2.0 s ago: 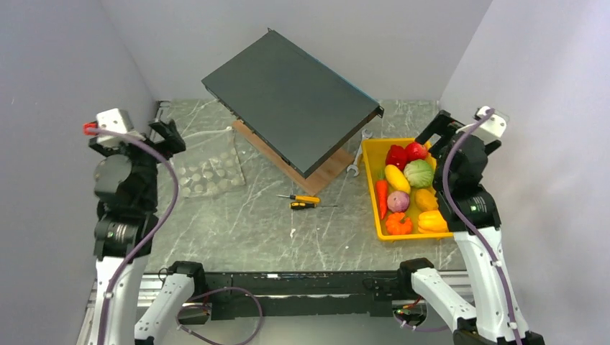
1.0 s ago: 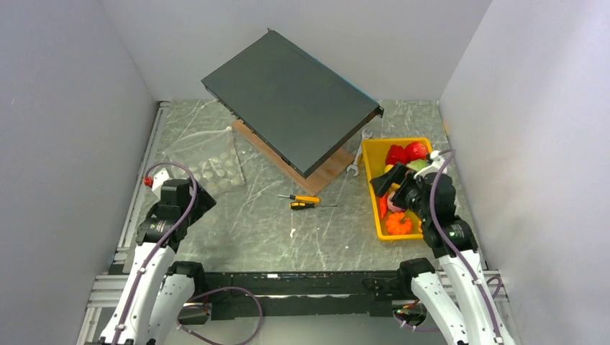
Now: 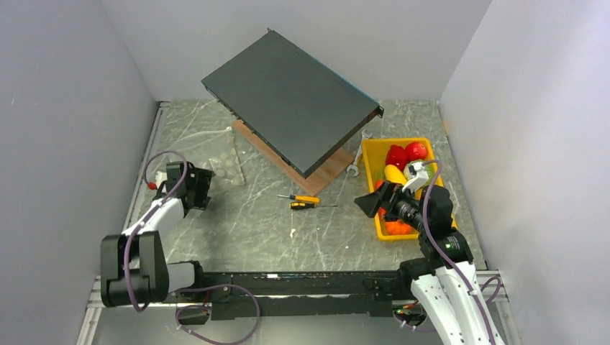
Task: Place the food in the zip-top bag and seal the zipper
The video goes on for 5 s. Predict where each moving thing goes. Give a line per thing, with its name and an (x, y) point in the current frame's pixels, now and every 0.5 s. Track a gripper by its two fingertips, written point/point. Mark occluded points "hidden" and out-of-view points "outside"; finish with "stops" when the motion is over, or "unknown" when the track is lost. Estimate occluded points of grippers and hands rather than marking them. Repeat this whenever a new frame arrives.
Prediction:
clear zip-top bag with white dots: (203, 165) (208, 164) (244, 185) (243, 203) (242, 209) (241, 209) (233, 212) stops
robot's left gripper: (208, 196)/(212, 175) (210, 188)/(210, 188) (229, 203)/(229, 203) (211, 219)/(229, 214) (240, 211)/(259, 210) (238, 235)/(257, 231) (211, 227)/(231, 216) (226, 202)/(252, 195) (232, 202)/(255, 190) (222, 211)/(243, 196) (213, 215)/(233, 202)
robot's right gripper: (356, 199)/(376, 201) (351, 205)/(371, 207) (331, 220)/(349, 219) (320, 218)/(336, 218) (315, 217)/(331, 218) (312, 216)/(328, 216) (307, 210)/(322, 211) (305, 212)/(315, 213) (305, 206)/(315, 206) (285, 218)/(294, 221) (276, 208)/(285, 214)

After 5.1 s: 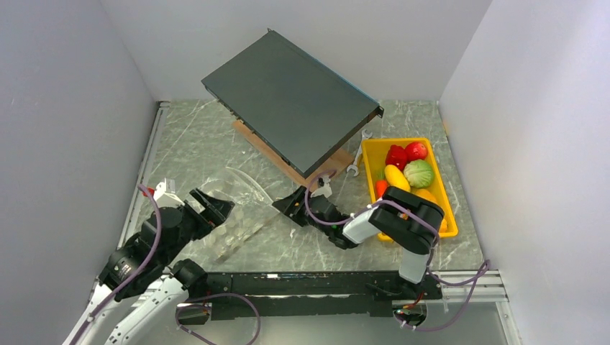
clear zip-top bag with white dots: (233, 212) (233, 212) (237, 224) (241, 236) (235, 220) (219, 213) (210, 225) (207, 224) (204, 221) (194, 204) (188, 190)
robot's left gripper: (212, 216)/(231, 203) (206, 215)/(226, 202) (207, 216)/(227, 204) (210, 218)/(229, 205) (204, 216)/(222, 203) (191, 227)/(206, 214) (189, 219)/(203, 203) (206, 234)/(209, 213) (206, 224)/(206, 211) (194, 212)/(194, 212) (188, 184)/(188, 184)
robot's right gripper: (273, 204)/(282, 211) (274, 210)/(275, 210) (289, 216)/(289, 216) (289, 228)/(289, 228) (263, 205)/(264, 205) (246, 201)/(246, 200) (240, 212)/(241, 211) (240, 211)/(241, 210) (239, 213)/(239, 212) (237, 219)/(239, 214) (245, 214)/(256, 198)

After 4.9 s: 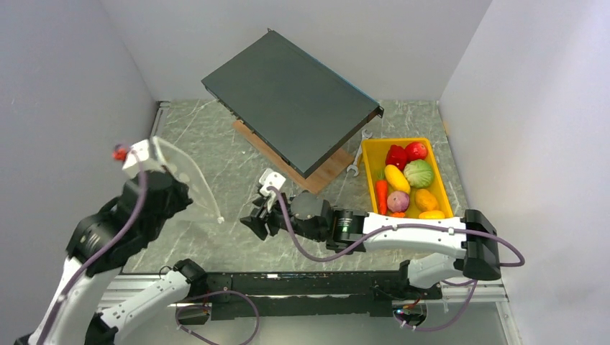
clear zip-top bag with white dots: (186, 189) (205, 197) (219, 202) (215, 199) (212, 194) (212, 191) (212, 190) (212, 190) (212, 190) (213, 187) (215, 183)
purple onion: (398, 201) (398, 201) (398, 201) (398, 201) (398, 201) (398, 202) (376, 209) (340, 220) (305, 231) (270, 217) (243, 195)
robot's left gripper: (185, 186)/(185, 186) (214, 194)/(214, 194) (231, 200)/(231, 200) (226, 193)/(226, 193) (219, 190)/(219, 190) (217, 190)/(217, 190) stops
robot's right gripper: (241, 219)/(252, 203) (295, 188)/(308, 181) (341, 197)/(354, 196) (393, 188)/(405, 196) (393, 189)/(409, 203) (393, 192)/(411, 206) (400, 196)/(404, 199) (362, 187)/(370, 190) (309, 229)/(317, 224) (255, 224)/(263, 214) (232, 191)/(242, 183)

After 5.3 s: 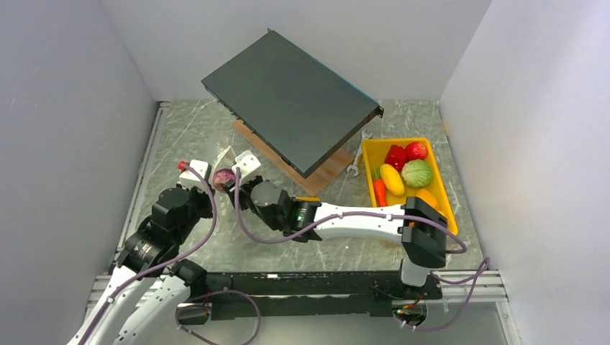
purple onion: (224, 179) (215, 184) (209, 184) stops
red bell pepper: (396, 157) (396, 157) (396, 157) hidden (396, 157) (396, 157) (396, 158) (396, 158) (401, 153) (373, 131) (330, 103)
robot's right gripper: (226, 184)/(236, 177) (219, 190)/(241, 174) (241, 179)/(264, 164) (339, 144)/(365, 140) (412, 161)/(426, 170) (395, 175)/(408, 187) (390, 147)/(406, 158) (389, 150)/(406, 159) (395, 150)/(407, 157) (425, 119)/(437, 129) (334, 101)/(347, 98)

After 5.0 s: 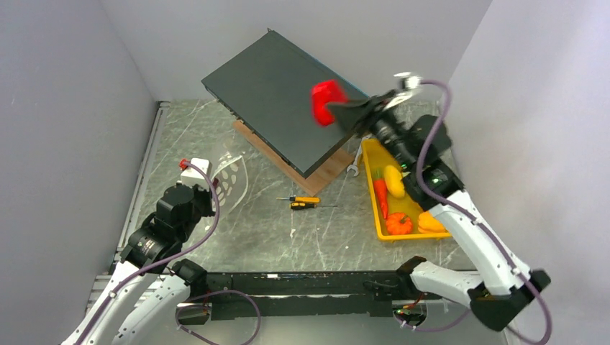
clear zip-top bag with white dots: (222, 184) (220, 179) (217, 175) (215, 177) (217, 181) (219, 184) (216, 185) (216, 185) (217, 187) (218, 190) (219, 197)
red bell pepper: (329, 102) (275, 155) (234, 186) (219, 179) (214, 191) (208, 199) (205, 197) (205, 196) (203, 197) (202, 198) (206, 208)
robot's left gripper: (210, 189)/(210, 189) (207, 189)/(207, 189) (205, 188)/(205, 188) (204, 189)/(204, 189) (201, 189)/(201, 189) (199, 188)/(199, 188) stops
robot's right gripper: (330, 103)/(343, 99) (238, 208)/(249, 191) (230, 192)/(246, 181) (217, 182)/(234, 173) (211, 180)/(238, 165) (269, 167)/(298, 156) (384, 173)/(407, 179) (407, 190)/(430, 206) (392, 201)/(415, 217) (392, 202)/(414, 220) (390, 213)/(407, 228)

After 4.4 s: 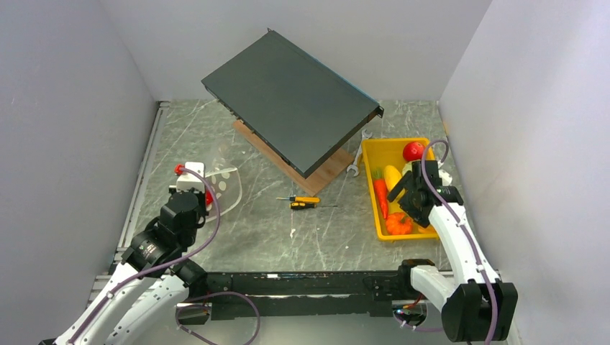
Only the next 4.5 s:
clear zip-top bag with white dots: (217, 189) (219, 196) (221, 204) (223, 211) (228, 216) (229, 217) (228, 218) (227, 220) stops
purple onion: hidden hidden hidden (204, 227) (210, 235) (213, 236) (218, 232) (220, 232) (218, 237) (215, 242)
red bell pepper: (202, 197) (205, 207) (209, 216) (213, 226) (220, 234) (222, 236) (225, 237) stops
small orange pumpkin: (398, 224) (398, 215) (398, 206) (397, 193) (386, 161) (314, 176) (248, 197) (231, 201) (227, 210) (223, 220)
robot's left gripper: (195, 188)/(195, 188) (195, 188)/(195, 188) (193, 192)/(193, 192) (207, 203)/(207, 203) (214, 212)/(214, 212) (213, 212)/(213, 212) (210, 211)/(210, 211) stops
robot's right gripper: (393, 201)/(415, 219) (390, 213)/(408, 229) (390, 209)/(407, 224) (393, 185)/(412, 199) (382, 156)/(400, 158) (316, 166)/(329, 158) (227, 218)/(249, 198) (221, 208)/(246, 188) (220, 206)/(246, 188) (245, 215)/(268, 205)

